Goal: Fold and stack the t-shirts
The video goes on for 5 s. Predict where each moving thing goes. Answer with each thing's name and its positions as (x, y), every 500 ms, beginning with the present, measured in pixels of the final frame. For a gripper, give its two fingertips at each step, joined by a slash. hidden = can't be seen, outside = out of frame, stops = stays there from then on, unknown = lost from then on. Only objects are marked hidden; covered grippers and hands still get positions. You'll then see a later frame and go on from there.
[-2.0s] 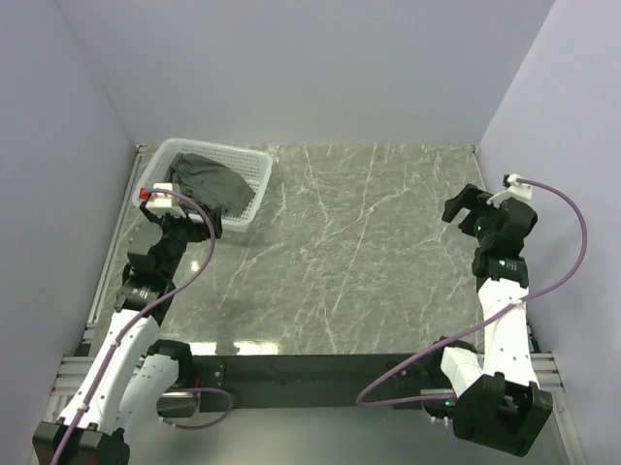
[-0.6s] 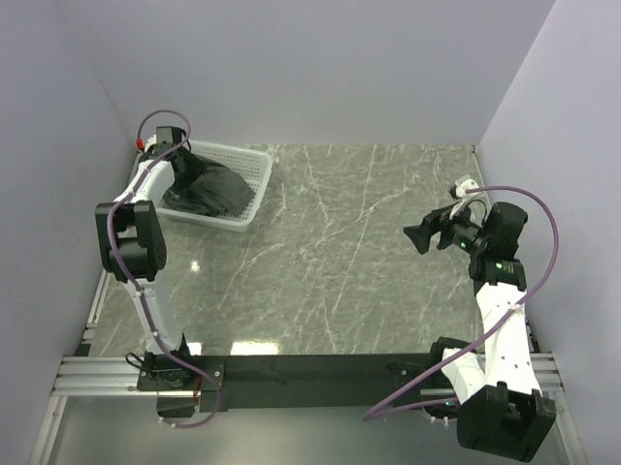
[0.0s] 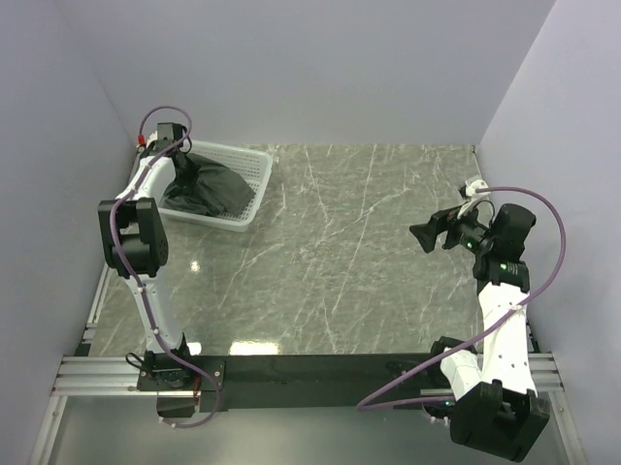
dark grey t-shirt: (208, 186) (216, 161) (297, 150) (319, 170) (320, 162) (322, 172) (400, 182) (448, 234) (412, 178) (353, 189) (333, 215)
robot's left gripper: (194, 181)/(194, 181) (214, 91)/(214, 91) (276, 46)/(276, 46) (306, 45)/(306, 45) (314, 52)/(314, 52) (317, 61)/(317, 61) (353, 110)/(353, 110) (419, 180)/(419, 180) (367, 137)/(367, 137) (356, 150)/(356, 150) (334, 171)/(334, 171)
robot's right gripper: (411, 226)/(437, 213) (415, 224)/(441, 212) (418, 224)/(445, 213) (398, 234)/(410, 201) (357, 252)/(359, 223) (346, 220)/(346, 220) (510, 109)/(510, 109) (554, 94)/(554, 94) (465, 102)/(465, 102) (413, 129)/(413, 129) (369, 171)/(370, 171)

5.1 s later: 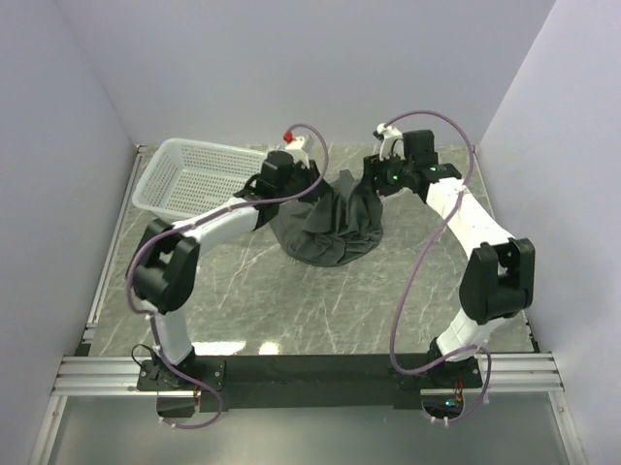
dark grey t-shirt: (330, 221) (328, 221) (328, 221) (328, 221) (330, 208) (333, 192) (349, 172) (349, 196) (345, 191) (338, 189) (333, 188)
robot's left gripper: (330, 188)/(332, 188) (313, 174)/(338, 184) (339, 187)/(354, 211) (329, 183)/(340, 207) (340, 195)/(341, 195) (374, 139)/(374, 139) (375, 84)/(375, 84) (374, 98)/(374, 98) (365, 89)/(365, 89) (355, 85)/(355, 85) (347, 88)/(347, 88)
robot's right gripper: (358, 191)/(372, 186) (396, 221)/(417, 209) (414, 230)/(435, 218) (412, 233)/(430, 223) (412, 234)/(428, 223) (410, 231)/(428, 222) (383, 204)/(401, 189) (365, 227)/(377, 212) (363, 243)/(375, 230) (356, 243)/(365, 231) (371, 227)/(371, 227)

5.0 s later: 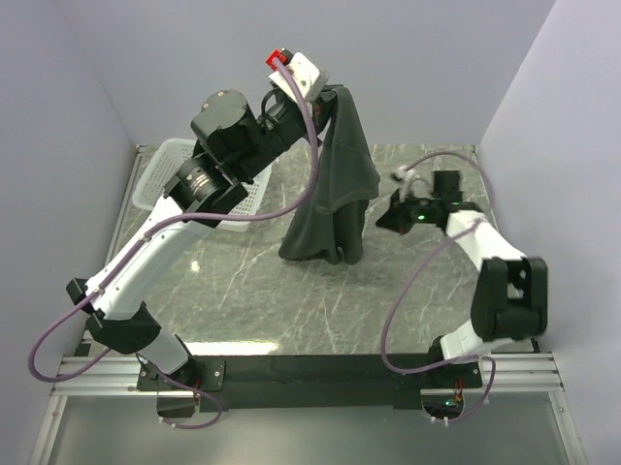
dark grey t-shirt: (333, 188) (322, 194) (322, 197) (321, 202) (340, 197) (360, 237) (375, 272) (375, 250) (374, 244) stops
robot's left gripper: (345, 88)/(345, 88) (336, 90)/(336, 90) (335, 92)/(335, 92) (317, 93)/(317, 93) (286, 121)/(286, 121) (185, 135)/(185, 135) (289, 177)/(289, 177) (310, 184)/(310, 184) (304, 164)/(325, 159) (283, 188)/(307, 188) (273, 265)/(293, 262)
robot's right gripper: (375, 223)/(375, 223) (351, 246)/(357, 226) (338, 246)/(337, 236) (364, 241)/(364, 241) (440, 189)/(440, 189) (536, 180)/(536, 180) (471, 194)/(471, 194) (434, 196)/(434, 196) (434, 176)/(451, 174) (411, 267)/(419, 251) (408, 300)/(412, 284)

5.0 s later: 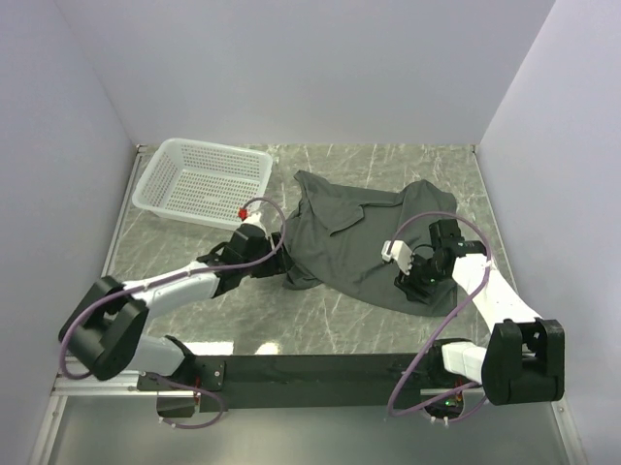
dark grey t-shirt: (375, 245) (375, 245) (375, 245) (372, 243) (367, 240) (364, 244) (363, 244) stops
robot's left gripper: (274, 266)/(293, 263) (283, 279)/(293, 277) (290, 275)/(290, 275) (286, 272)/(286, 272) (274, 266)/(274, 266) (275, 278)/(276, 278) (278, 274)/(278, 274) (278, 267)/(278, 267) (279, 265)/(279, 265) (280, 263)/(280, 263) (283, 260)/(283, 260)
robot's right gripper: (408, 299)/(413, 283) (410, 303)/(415, 288) (417, 308)/(421, 292) (423, 317)/(425, 307) (432, 289)/(432, 289) (432, 300)/(432, 300) (423, 293)/(423, 293) (419, 266)/(428, 259) (425, 287)/(433, 277) (435, 291)/(435, 291) (438, 277)/(438, 277)

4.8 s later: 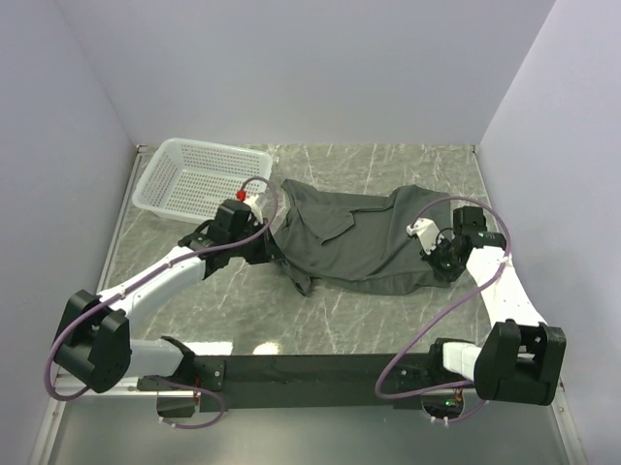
dark grey t-shirt: (360, 240) (359, 242) (358, 243) (358, 243) (358, 241) (359, 225) (360, 205) (361, 187) (363, 240) (360, 244) (361, 248)
robot's left gripper: (284, 256)/(284, 256) (272, 290)/(278, 288) (262, 297)/(274, 293) (265, 302)/(271, 300) (273, 283)/(273, 283) (300, 136)/(300, 136) (287, 39)/(287, 39) (286, 182)/(286, 182) (272, 283)/(272, 283) (264, 304)/(264, 304) (255, 301)/(267, 294)
robot's right gripper: (438, 277)/(438, 277) (437, 279)/(437, 279) (434, 282)/(434, 282) (432, 283)/(432, 283) (434, 279)/(434, 279) (457, 194)/(457, 194) (547, 57)/(547, 57) (453, 243)/(453, 243) (446, 298)/(446, 298) (449, 310)/(449, 310) (445, 317)/(449, 307)

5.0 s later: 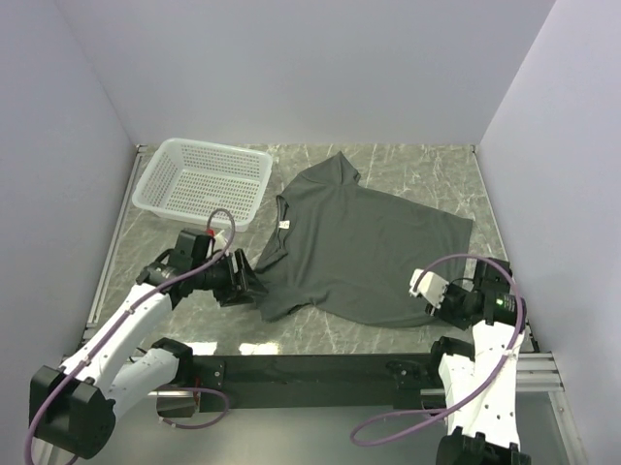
dark grey t-shirt: (361, 248) (360, 255) (360, 255) (359, 255) (358, 255) (358, 255) (358, 255) (357, 254) (353, 254) stops
white plastic basket: (203, 184) (203, 184) (203, 184) (190, 185) (175, 187) (172, 187) stops
robot's left gripper: (253, 300)/(267, 292) (280, 225)/(299, 223) (308, 170)/(324, 169) (291, 190)/(304, 188) (264, 193)/(279, 191) (279, 163)/(295, 162) (294, 171)/(306, 168) (298, 179)/(302, 177) (281, 187)/(281, 187) (271, 196)/(271, 196) (272, 198)/(272, 198)
robot's right gripper: (445, 315)/(450, 303) (432, 259)/(444, 251) (437, 223)/(449, 224) (438, 217)/(449, 219) (436, 217)/(447, 219) (436, 213)/(448, 214) (440, 212)/(451, 214) (442, 211)/(454, 214) (442, 211)/(454, 214) (443, 191)/(454, 195) (437, 198)/(447, 202)

